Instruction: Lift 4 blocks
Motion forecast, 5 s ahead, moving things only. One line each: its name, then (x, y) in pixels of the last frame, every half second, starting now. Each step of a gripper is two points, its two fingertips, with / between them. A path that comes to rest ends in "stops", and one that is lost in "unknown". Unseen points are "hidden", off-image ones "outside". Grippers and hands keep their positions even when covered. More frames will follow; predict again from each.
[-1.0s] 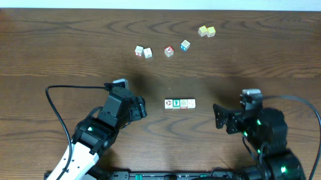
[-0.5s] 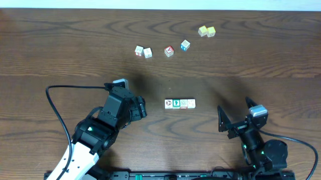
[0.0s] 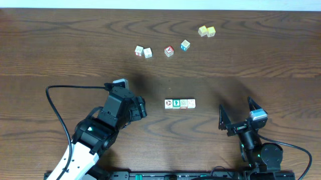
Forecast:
robot's left gripper: (125, 104)/(144, 101) (125, 104)/(144, 101) (125, 104)/(144, 101) (125, 104)/(144, 101) (119, 111)/(142, 107) (107, 108)/(132, 110) (97, 105)/(121, 108) (91, 101)/(116, 104) (83, 103)/(108, 102) stops

